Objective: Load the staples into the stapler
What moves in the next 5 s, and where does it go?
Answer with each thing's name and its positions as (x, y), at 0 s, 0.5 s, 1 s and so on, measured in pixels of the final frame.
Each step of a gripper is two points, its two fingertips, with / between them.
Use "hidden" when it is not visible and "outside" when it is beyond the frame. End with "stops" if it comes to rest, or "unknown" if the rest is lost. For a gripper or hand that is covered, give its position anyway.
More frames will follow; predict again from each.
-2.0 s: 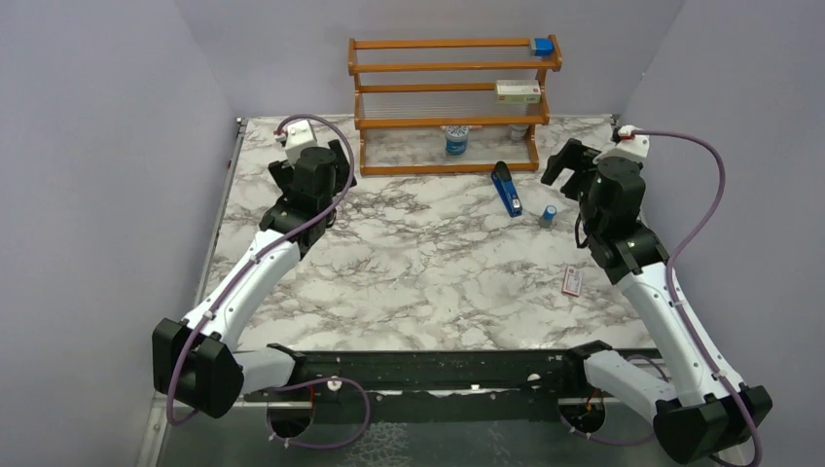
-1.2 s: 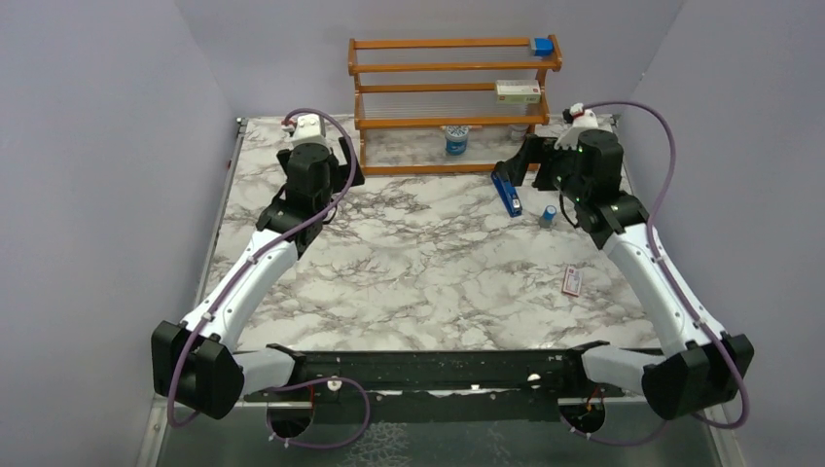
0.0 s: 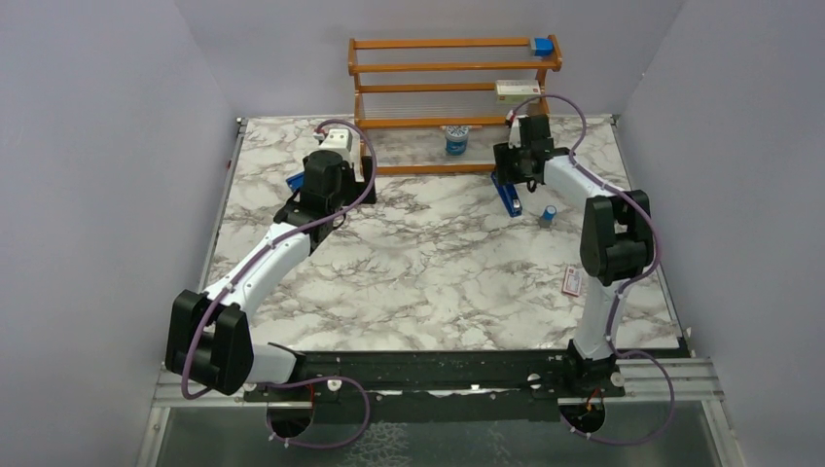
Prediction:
blue stapler: (507, 188) (507, 188) (501, 195) (442, 222) (438, 249) (442, 252) (440, 251) hidden (424, 254) stops
robot's left gripper: (334, 181)/(372, 182) (337, 183)/(374, 184) (337, 184)/(374, 184) (343, 183)/(378, 182) (338, 201)/(372, 196) (337, 204)/(372, 197) (339, 203)/(373, 196) (344, 203)/(378, 198) (386, 207)/(416, 213) (430, 219)/(452, 229) (423, 224)/(442, 235)
robot's right gripper: (498, 180)/(518, 177) (498, 184)/(512, 181) (499, 188)/(507, 186) (439, 220)/(445, 215) (434, 245)/(442, 241) (428, 247)/(447, 240) (441, 267)/(461, 260) (405, 283)/(421, 274) (458, 242)/(486, 243) (477, 251)/(505, 254) (474, 255)/(501, 256)

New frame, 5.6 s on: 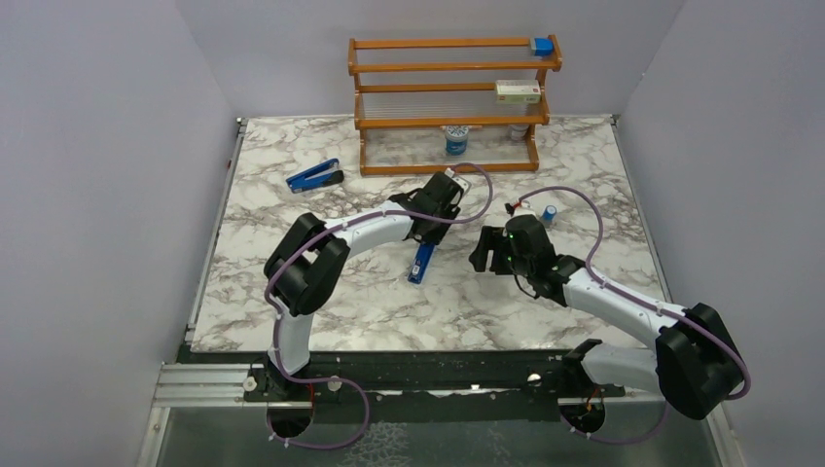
blue stapler: (424, 254) (422, 253) (436, 243) (442, 248) (444, 252) (445, 254) (446, 253) (447, 252) (443, 253) stops
robot's left gripper: (426, 228)/(437, 235) (429, 228)/(438, 235) (437, 230)/(443, 238) (444, 235)/(449, 246) (443, 241)/(447, 251) (441, 245)/(445, 255) (440, 242)/(445, 252) (433, 241)/(438, 251) (413, 250)/(419, 258) (394, 260)/(403, 266) (374, 267)/(382, 268)
robot's right gripper: (472, 256)/(497, 257) (465, 254)/(488, 258) (468, 238)/(490, 231) (460, 232)/(477, 224) (456, 235)/(462, 233) (451, 239)/(455, 238) (450, 240)/(456, 238) (464, 236)/(465, 236) (469, 236)/(470, 236) (474, 235)/(474, 234) (478, 234)/(479, 234)

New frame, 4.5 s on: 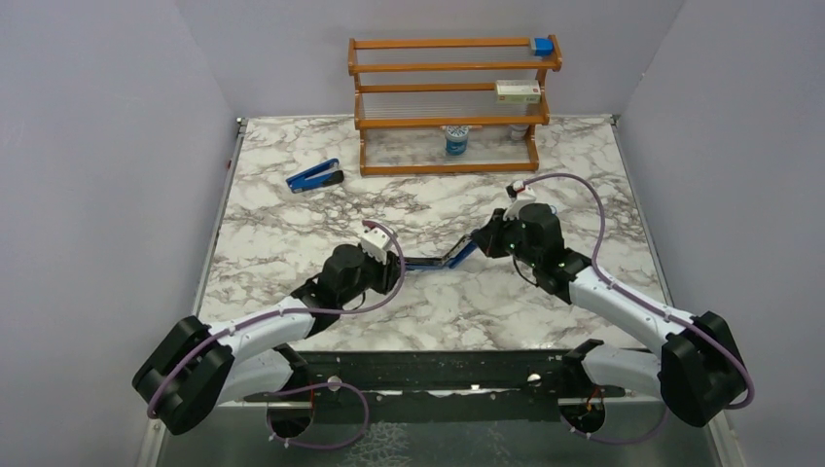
blue stapler: (434, 255) (438, 255) (437, 257) (432, 256) (430, 253) (427, 252) (424, 252) (419, 248) stops
robot's left gripper: (394, 261)/(402, 266) (374, 267)/(382, 268) (375, 238)/(392, 244) (415, 248)/(422, 262) (431, 243)/(435, 258) (441, 246)/(442, 252) (440, 247)/(440, 254) (431, 242)/(431, 249) (429, 242)/(429, 248) (431, 231)/(430, 248) (377, 171)/(400, 190)
robot's right gripper: (474, 234)/(475, 234) (478, 234)/(479, 234) (476, 236)/(477, 236) (473, 233)/(474, 233) (467, 230)/(468, 230) (467, 230)/(468, 230) (477, 234)/(487, 234) (491, 231)/(502, 231) (490, 236)/(502, 236) (485, 242)/(497, 242) (475, 235)/(486, 234)

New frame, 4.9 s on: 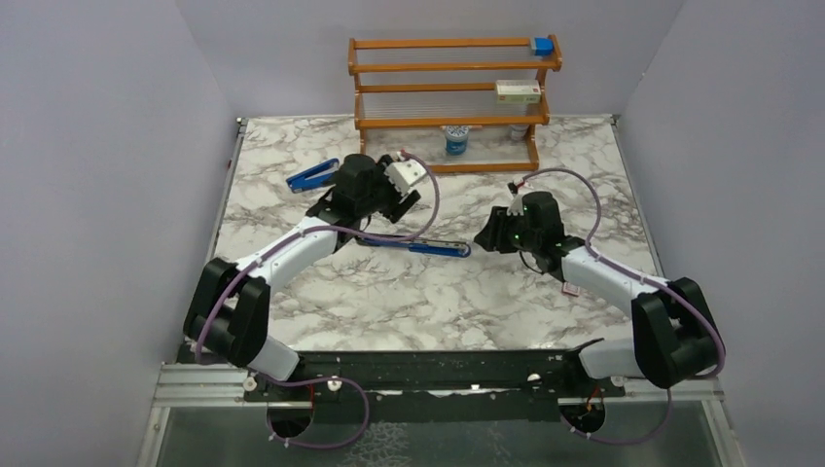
blue and black stapler: (314, 175) (315, 176) (316, 176) (317, 177) (316, 176) (315, 176) (313, 181) (307, 190) stops
robot's left gripper: (396, 179)/(413, 200) (313, 154)/(344, 154) (287, 156)/(321, 152) (301, 145)/(326, 156) (304, 161)/(317, 168) (311, 165)/(312, 165) (310, 175)/(311, 175) (312, 173)/(312, 173) (301, 181)/(329, 189) (289, 187)/(317, 190) (303, 190)/(315, 192)
robot's right gripper: (476, 238)/(488, 238) (470, 237)/(480, 237) (453, 245)/(462, 244) (458, 244)/(468, 242) (464, 257)/(474, 255) (463, 261)/(474, 259) (461, 260)/(471, 257) stops

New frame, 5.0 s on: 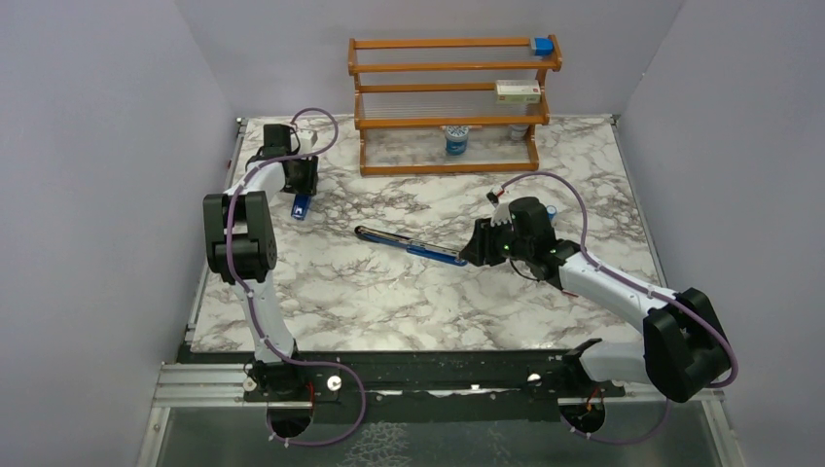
blue and black stapler: (304, 194) (301, 174) (296, 136) (333, 181) (375, 225) (403, 238) (414, 240) (417, 240) (420, 239) (423, 243) (430, 247)
robot's left gripper: (303, 190)/(315, 192) (307, 167)/(319, 168) (284, 116)/(298, 116) (340, 189)/(353, 195) (369, 224)/(379, 236) (406, 231)/(413, 245) (417, 234)/(422, 247) (423, 232)/(426, 244) (423, 232)/(427, 243) (414, 226)/(431, 259) (416, 241)/(440, 279)
robot's right gripper: (460, 254)/(470, 251) (462, 247)/(472, 244) (465, 240)/(477, 237) (468, 238)/(479, 235) (463, 224)/(474, 227) (455, 204)/(472, 220) (441, 213)/(454, 230) (436, 222)/(442, 230) (438, 224)/(442, 230) (437, 227)/(441, 232) (441, 225)/(447, 226)

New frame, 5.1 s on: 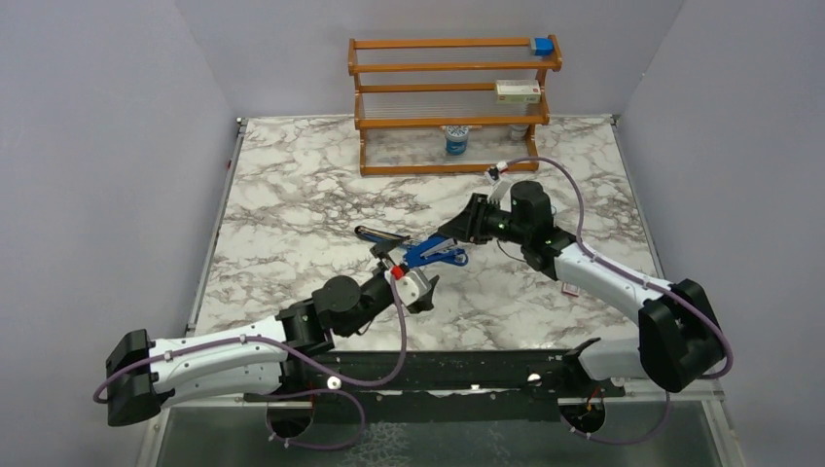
blue and black stapler: (432, 248) (424, 263) (423, 274) (427, 274) (429, 274) (430, 274) (430, 272) (428, 268) stops
robot's left gripper: (411, 237)/(438, 274) (380, 203)/(411, 232) (405, 239)/(414, 275) (423, 254)/(421, 278) (432, 262)/(429, 279) (432, 269)/(430, 280) (430, 265)/(429, 276) (425, 260)/(426, 271) (421, 255)/(423, 266) (420, 256)/(422, 266) (401, 255)/(405, 265)
robot's right gripper: (439, 229)/(445, 229) (419, 258)/(424, 251) (429, 268)/(433, 259) (430, 269)/(434, 260) (430, 269)/(434, 260) (430, 270)/(434, 261) (436, 260)/(449, 239) (456, 253)/(470, 252) (450, 253)/(458, 255) (444, 258)/(446, 258) (450, 267)/(451, 267)

